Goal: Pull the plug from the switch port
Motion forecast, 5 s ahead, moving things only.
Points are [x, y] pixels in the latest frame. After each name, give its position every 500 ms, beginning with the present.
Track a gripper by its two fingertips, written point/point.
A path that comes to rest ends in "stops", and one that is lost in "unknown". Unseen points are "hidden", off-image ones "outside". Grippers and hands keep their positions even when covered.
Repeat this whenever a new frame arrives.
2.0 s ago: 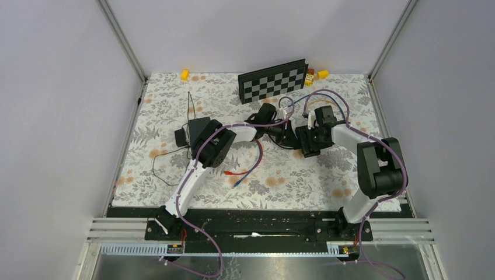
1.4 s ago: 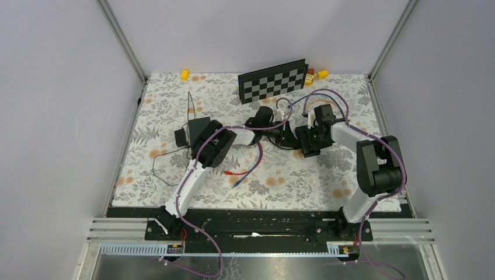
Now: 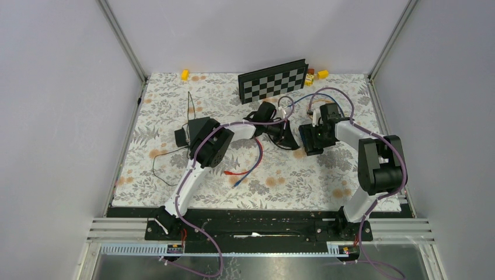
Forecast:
black switch with blue edge: [311, 140] [312, 142] [314, 151] [315, 151] [316, 151] [316, 151] [320, 150] [327, 148] [328, 143] stops
black ethernet cable: [258, 139] [253, 134] [251, 132] [249, 130] [243, 129] [246, 127] [257, 133] stops
left gripper: [296, 149]/[299, 146] [287, 140]/[290, 138] [282, 136]/[285, 133] [276, 130]/[279, 127] [273, 122]/[277, 120] [257, 113]/[261, 110] [241, 108]/[249, 105] [215, 112]/[225, 110] [188, 129]/[197, 129] [194, 131]/[204, 130] [196, 133]/[206, 132]
right gripper: [305, 125]/[312, 155] [305, 127]/[314, 157] [307, 138]/[324, 163] [308, 139]/[328, 160] [311, 136]/[329, 153] [308, 138]/[328, 159] [309, 140]/[334, 159] [310, 141]/[336, 154] [301, 133]/[323, 144] [293, 124]/[301, 142] [287, 127]/[292, 148]

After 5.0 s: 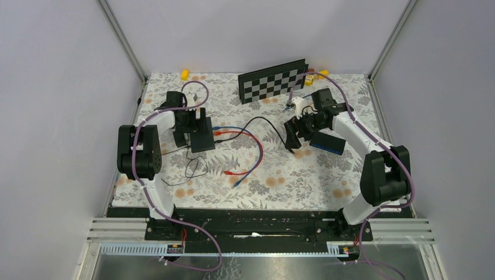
black network switch: [201, 134] [225, 138] [241, 143] [242, 143] [242, 143] [247, 142] [251, 142] [255, 142] stops
black ethernet cable: [256, 134] [282, 146] [300, 153] [302, 154] [302, 154] [306, 151] [311, 146] [316, 138] [318, 134] stops
red ethernet cable: [243, 152] [260, 160] [276, 167] [277, 168] [277, 168] [281, 166] [287, 163] [293, 159] [296, 157] stops
blue ethernet cable: [243, 153] [261, 160] [277, 168] [278, 169] [278, 169] [283, 166] [288, 163] [294, 160] stops
thin black power cord with adapter: [180, 149] [188, 149] [193, 149] [193, 149] [193, 149] [194, 149] stops
left gripper: [196, 133]/[207, 132] [217, 139]/[229, 138] [230, 147]/[242, 145] [226, 154]/[238, 147] [220, 160]/[233, 148] [227, 158]/[237, 149] [235, 157]/[242, 151] [242, 158]/[246, 153] [246, 158]/[249, 155] stops
right gripper: [287, 127]/[292, 149] [287, 126]/[290, 149] [277, 115]/[279, 137] [270, 118]/[272, 140] [264, 123]/[267, 145] [269, 122]/[272, 144] [271, 125]/[274, 147] [269, 131]/[273, 154] [265, 137]/[270, 160] [256, 143]/[264, 163] [247, 149]/[257, 167]

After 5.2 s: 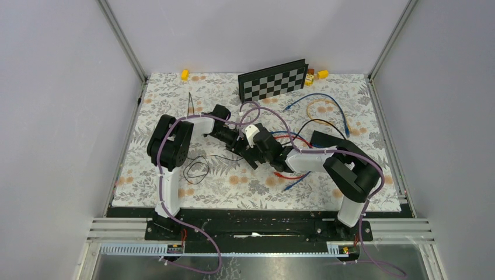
thin black power cord with adapter: [198, 150] [198, 150] [198, 150] [198, 150] [197, 150] [196, 149] [194, 148] [190, 145] [189, 137] stops
left gripper: [247, 158]/[249, 155] [247, 158]/[249, 155] [247, 158]/[249, 155] [246, 158]/[248, 155] [243, 159]/[246, 156] [241, 159]/[244, 156] [229, 150]/[232, 147] [208, 130]/[212, 128] [190, 104]/[194, 103] [177, 101]/[184, 100] [176, 106]/[186, 106]
right gripper: [244, 152]/[255, 168] [244, 152]/[255, 168] [244, 151]/[255, 167] [244, 149]/[255, 167] [244, 146]/[254, 165] [243, 144]/[254, 164] [242, 142]/[255, 163] [243, 140]/[255, 161] [244, 139]/[255, 160] [249, 137]/[259, 156] [256, 133]/[266, 150]

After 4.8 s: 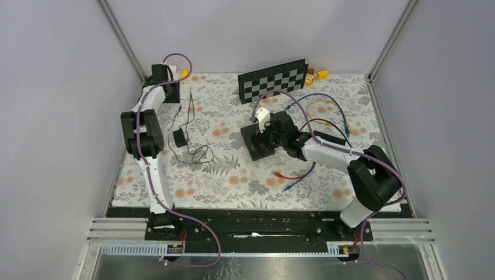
black ethernet cable: [317, 134] [317, 134] [317, 134] [317, 134] [317, 134] [316, 137] [311, 149] [308, 157] stops
red ethernet cable: [296, 157] [296, 157] [296, 157] [296, 157] [296, 157] [295, 159] [288, 166] [283, 172] stops
blue ethernet cable: [297, 158] [297, 158] [297, 158] [297, 158] [297, 158] [296, 160] [290, 168] [285, 174] stops
left gripper: [170, 103]/[179, 103] [186, 112]/[195, 112] [205, 122]/[215, 120] [229, 134]/[238, 128] [238, 143]/[247, 141] stops
right gripper: [252, 136]/[262, 152] [261, 129]/[271, 147] [270, 120]/[279, 140] [276, 112]/[280, 133] [279, 113]/[281, 133] [279, 116]/[280, 136] [277, 121]/[275, 140] [273, 125]/[271, 143] [269, 128]/[266, 142] [267, 130]/[263, 141] [266, 133]/[263, 141]

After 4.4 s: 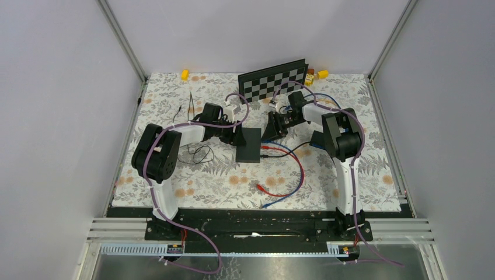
left gripper: [237, 145]/[247, 144] [237, 145]/[247, 144] [237, 145]/[247, 144] [237, 145]/[247, 144] [237, 145]/[247, 144] [237, 145]/[247, 144] [237, 145]/[247, 144] [237, 145]/[248, 144] [239, 145]/[250, 144] [245, 150]/[254, 145] [255, 146]/[265, 140]
right gripper: [267, 130]/[263, 141] [266, 133]/[263, 141] [265, 136]/[264, 141] [264, 137]/[264, 142] stops

